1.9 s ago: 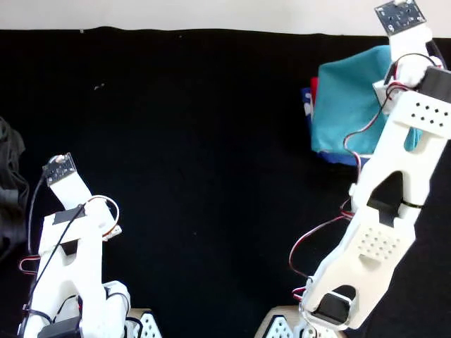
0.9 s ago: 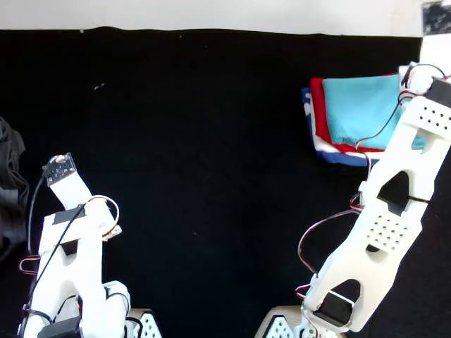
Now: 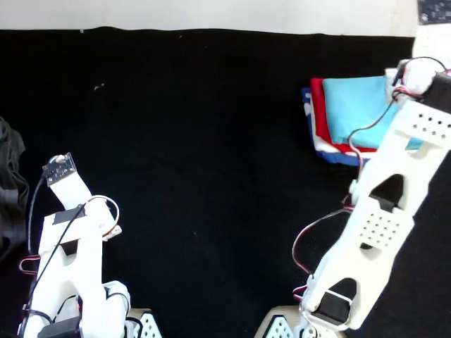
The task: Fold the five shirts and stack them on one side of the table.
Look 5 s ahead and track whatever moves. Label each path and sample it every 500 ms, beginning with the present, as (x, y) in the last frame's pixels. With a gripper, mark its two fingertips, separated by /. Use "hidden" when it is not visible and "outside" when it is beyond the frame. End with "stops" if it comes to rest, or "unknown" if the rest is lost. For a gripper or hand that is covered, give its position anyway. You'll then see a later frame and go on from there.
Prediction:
gray printed shirt: (11, 187) (11, 187) (11, 187) (11, 187) (11, 187) (11, 187) (11, 187) (12, 187) (30, 192) (100, 173) (115, 180)
left gripper: (92, 213)/(98, 211) (92, 213)/(98, 211) (92, 213)/(98, 211) (92, 213)/(98, 211) (75, 206)/(82, 202) outside outside outside (34, 143)/(40, 140) (155, 130)/(163, 132) outside
right gripper: (396, 69)/(421, 70) (383, 71)/(411, 75) (320, 152)/(341, 152) (290, 205)/(307, 203) (283, 204)/(304, 201) (283, 204)/(304, 201) (283, 204)/(304, 201) (283, 204)/(304, 201) (283, 204)/(304, 201) (283, 204)/(304, 201) (267, 206)/(287, 200)

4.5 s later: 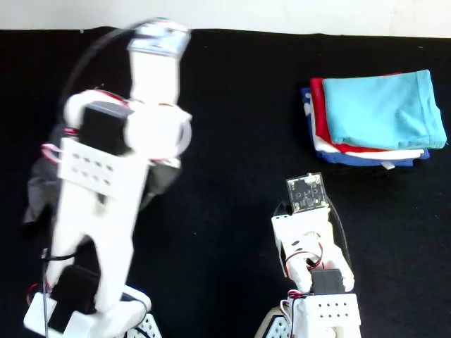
gray printed shirt: (100, 173) (115, 180) (129, 186) (141, 191) (141, 190) (142, 188) (143, 185) (146, 183) (150, 182) (155, 181) (151, 170)
right gripper: (283, 204)/(304, 201) (267, 206)/(287, 200) (251, 207)/(269, 198) (215, 207)/(233, 194) (119, 198)/(135, 181) (117, 196)/(129, 183) (115, 194)/(124, 185) (114, 192)/(120, 184) (113, 188)/(119, 182) (112, 184)/(117, 179) (118, 148)/(124, 142)

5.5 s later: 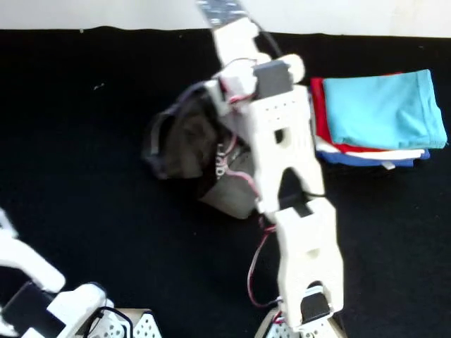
gray printed shirt: (218, 146) (223, 154) (233, 149) (233, 149) (232, 148) (220, 137) (207, 125) (199, 146) (206, 153) stops
left gripper: outside (81, 197)/(105, 193) (171, 186)/(194, 184) (200, 179)/(223, 179) (213, 180)/(223, 180) (175, 157)/(182, 156) (127, 134)/(133, 132) (109, 162)/(115, 160) (101, 181)/(122, 175) stops
right gripper: (228, 90)/(235, 87) (244, 96)/(251, 94) (275, 95)/(282, 94) (279, 97)/(286, 95) (280, 97)/(287, 96) (285, 80)/(292, 79) (291, 63)/(298, 62) (272, 100)/(287, 99) (277, 108)/(296, 106) (256, 139)/(276, 133) (231, 175)/(248, 167)

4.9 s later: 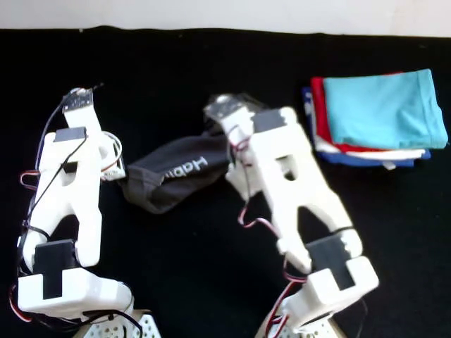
gray printed shirt: (208, 154) (211, 154) (210, 154) (215, 140) (226, 144) (233, 144) (233, 144) (232, 144) (232, 144) (232, 143) (225, 149)
left gripper: (99, 184)/(125, 177) (99, 184)/(125, 177) (95, 184)/(121, 177) (80, 161)/(106, 153) (74, 154)/(101, 145) (155, 176)/(178, 177) (197, 182)/(220, 182) (238, 187)/(263, 187) (242, 196)/(266, 196) (223, 197)/(230, 199) (153, 175)/(160, 176)
right gripper: (233, 175)/(251, 165) (227, 179)/(237, 174) (243, 156)/(249, 154) (254, 103)/(261, 99) (281, 108)/(290, 104) (330, 123)/(338, 122) (329, 124)/(338, 123) (328, 125)/(337, 123) (328, 125)/(337, 123) (302, 135)/(315, 132) (258, 165)/(278, 158)

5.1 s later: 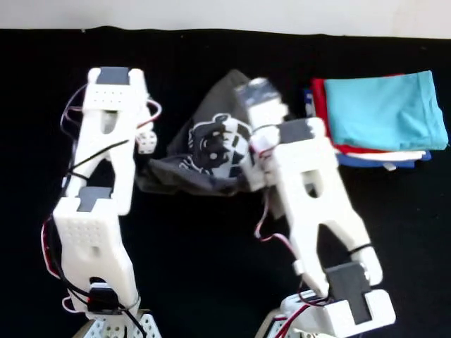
gray printed shirt: (224, 150) (221, 155) (220, 158) (221, 158) (218, 154) (206, 129) (217, 110) (232, 125) (229, 138) (223, 175) (215, 198)
left gripper: (140, 171)/(147, 171) (123, 167)/(130, 166) (113, 164)/(121, 163) (113, 164)/(121, 163) (114, 165)/(121, 164) (93, 130)/(100, 127) (54, 95)/(63, 90) (27, 83)/(36, 78) (19, 75)/(28, 70) outside outside
right gripper: (249, 170)/(271, 163) (239, 188)/(258, 178) (238, 204)/(254, 195) (258, 210)/(266, 205) (279, 184)/(286, 182) (311, 122)/(320, 119) (373, 46)/(385, 45) (417, 27)/(431, 24) (417, 42)/(431, 38) (429, 94)/(442, 92) (422, 125)/(434, 123)

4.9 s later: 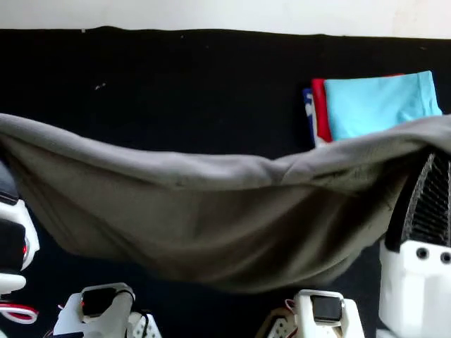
gray printed shirt: (218, 204) (202, 173) (190, 149) (195, 164) (197, 180) (197, 189) (199, 195) (201, 198) stops
left gripper: outside outside (66, 60)/(74, 56) (88, 92)/(95, 90) (93, 131)/(100, 130) (81, 151)/(88, 149) (80, 192)/(87, 190) (87, 221)/(94, 220) (88, 221)/(97, 220) (82, 209)/(97, 207) (68, 187)/(94, 182)
right gripper: (438, 137)/(450, 134) (358, 79)/(368, 78) (295, 36)/(303, 35) (284, 74)/(291, 73) (280, 100)/(287, 99) (280, 113)/(287, 111) (285, 160)/(292, 158) (288, 202)/(295, 199) (284, 205)/(294, 202) (282, 194)/(298, 190) (284, 178)/(306, 172)

